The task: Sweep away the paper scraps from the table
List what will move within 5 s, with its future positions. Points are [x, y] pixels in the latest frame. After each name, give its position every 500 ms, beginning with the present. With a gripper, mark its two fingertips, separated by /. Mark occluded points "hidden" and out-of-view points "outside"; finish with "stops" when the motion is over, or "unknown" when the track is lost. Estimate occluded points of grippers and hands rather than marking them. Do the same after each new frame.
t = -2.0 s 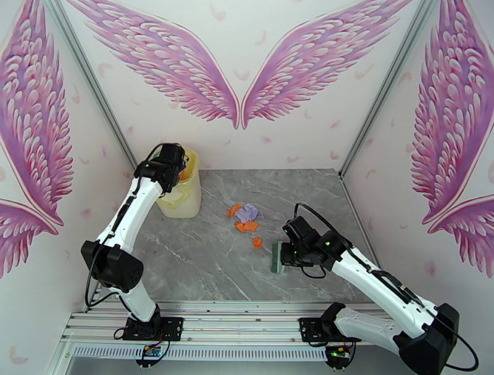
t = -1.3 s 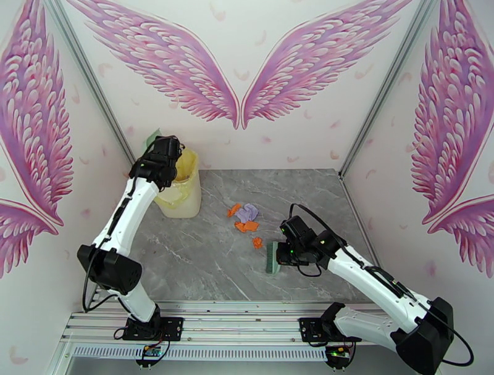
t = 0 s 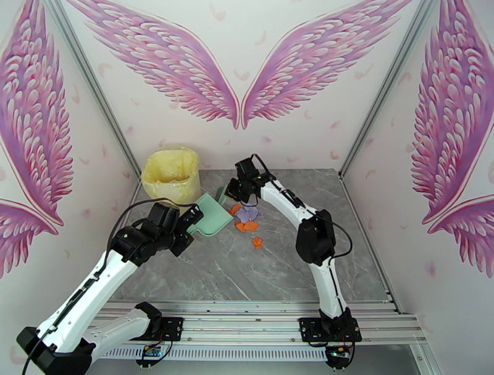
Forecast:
green dustpan: [207, 216] [214, 224] [218, 228] [221, 233] [225, 238] [227, 244] [229, 253] [230, 262] [230, 265] [233, 265] [236, 263]
green hand brush: [225, 194] [237, 206] [253, 215] [262, 207] [267, 203] [270, 209] [284, 206] [297, 201] [290, 210] [277, 211] [272, 218]
purple paper scrap: [247, 213] [250, 215] [264, 224] [266, 223] [266, 222] [267, 228] [268, 232] stops
narrow orange paper scrap: [234, 210] [243, 210] [253, 226] [255, 228] [255, 228] [255, 231] [255, 235] stops
large orange paper scrap: [246, 227] [247, 227] [254, 236] [255, 238] [256, 239] [256, 242] [254, 245] stops
left gripper: [189, 225]/[193, 230] [197, 232]/[200, 237] [201, 235]/[205, 240] [204, 239]/[208, 243] [208, 243]/[211, 248] [211, 248]/[214, 252] [214, 254]/[216, 258] [216, 260]/[218, 265] [216, 262]/[218, 267] [218, 262]/[220, 266] [221, 261]/[224, 265]
right gripper: [228, 196]/[231, 191] [242, 205]/[245, 201] [260, 216]/[263, 211] [268, 208]/[271, 204] [273, 204]/[276, 199] [276, 211]/[279, 207] [288, 209]/[291, 204] [298, 202]/[301, 198] [287, 210]/[291, 208] [274, 211]/[279, 209] [269, 218]/[273, 215]

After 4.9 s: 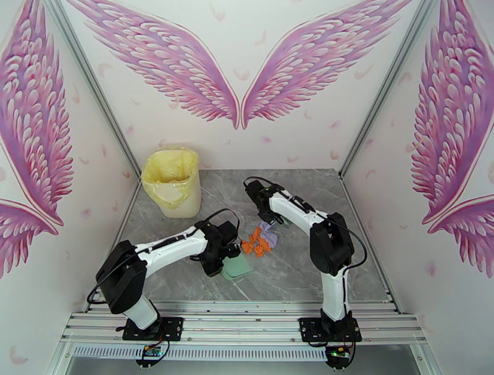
green dustpan: [235, 264] [241, 259] [246, 256] [247, 254] [247, 250] [248, 245] [231, 217] [209, 183] [185, 170] [166, 162] [168, 158]
green hand brush: [274, 216] [265, 227] [260, 238] [260, 239] [263, 233] [266, 227] [273, 227] [280, 230] [276, 236] [271, 242] [270, 245]
purple paper scrap: [268, 234] [267, 239] [261, 246] [257, 249] [255, 247] [253, 246] [234, 220] [212, 188] [189, 174] [173, 167] [178, 170]
narrow orange paper scrap: [255, 235] [252, 241] [245, 250] [242, 253] [240, 251] [239, 248] [221, 222] [199, 190] [179, 177] [163, 170] hidden
large orange paper scrap: [254, 245] [254, 249] [249, 255] [246, 258] [246, 256] [246, 254] [229, 228] [207, 195] [186, 181] [169, 173] hidden
small orange paper scrap: [259, 251] [260, 254] [257, 258] [255, 259] [254, 257] [253, 256] [235, 229] [213, 196] [191, 181] [173, 174] hidden
left gripper: [220, 262]/[222, 266] [226, 258]/[228, 262] [229, 256]/[231, 260] [230, 254]/[232, 259] [230, 251]/[233, 256] [231, 248]/[234, 253] [213, 222]/[216, 226] [190, 189]/[194, 194] [170, 174]/[174, 179] [157, 165]/[161, 168] [163, 160]/[168, 163]
right gripper: [270, 215]/[275, 213] [263, 227]/[268, 224] [259, 237]/[264, 234] [260, 238]/[265, 235] [264, 233]/[268, 229] [267, 228]/[270, 223] [274, 230]/[276, 225] [281, 233]/[282, 228] [279, 238]/[279, 233] [276, 244]/[276, 238] [275, 247]/[275, 242]

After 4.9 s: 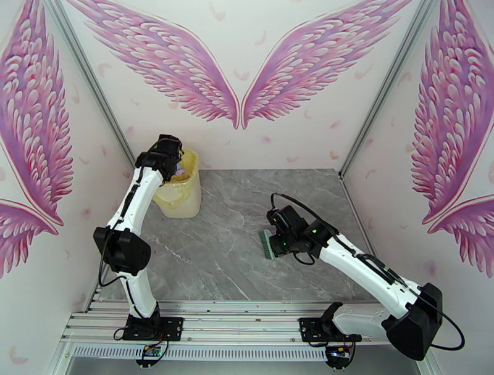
green dustpan: [168, 158] [169, 155] [163, 141] [167, 157] [164, 145] [198, 175] [230, 204] [238, 219] [238, 229] stops
green hand brush: [270, 245] [269, 245] [269, 245] [269, 245] [269, 244] [276, 225] [282, 209] [276, 211] [276, 216] [277, 218] [276, 221]
left gripper: [163, 160]/[168, 163] [166, 159]/[171, 161] [158, 150]/[163, 152] [161, 163]/[166, 164] [157, 155]/[161, 157] [187, 184]/[192, 187] [217, 213]/[220, 217] [224, 227]/[228, 230] [224, 235]/[228, 239] [225, 237]/[229, 241] [222, 235]/[233, 248]
right gripper: [276, 247]/[276, 241] [275, 248]/[275, 242] [275, 248]/[275, 242] [274, 247]/[274, 241] [275, 246]/[275, 241] [283, 228]/[284, 223] [288, 213]/[291, 208] [283, 215]/[286, 210] [283, 220]/[286, 215] [284, 223]/[287, 218] [283, 228]/[289, 221]

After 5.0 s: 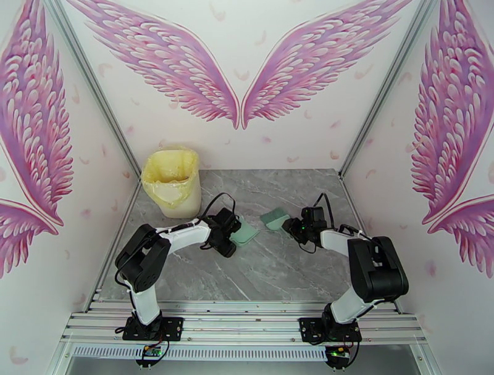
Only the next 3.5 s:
left gripper: [222, 235]/[233, 248] [218, 229]/[236, 243] [189, 223]/[213, 231] [158, 221]/[189, 223] [149, 221]/[181, 220] [146, 221]/[177, 219] [144, 221]/[174, 218] [147, 218]/[177, 215]
right gripper: [283, 228]/[289, 221] [285, 232]/[297, 223] [300, 225]/[321, 223] [305, 224]/[335, 228] [303, 223]/[335, 227] [301, 220]/[332, 224] [298, 218]/[330, 221] [296, 217]/[327, 219]

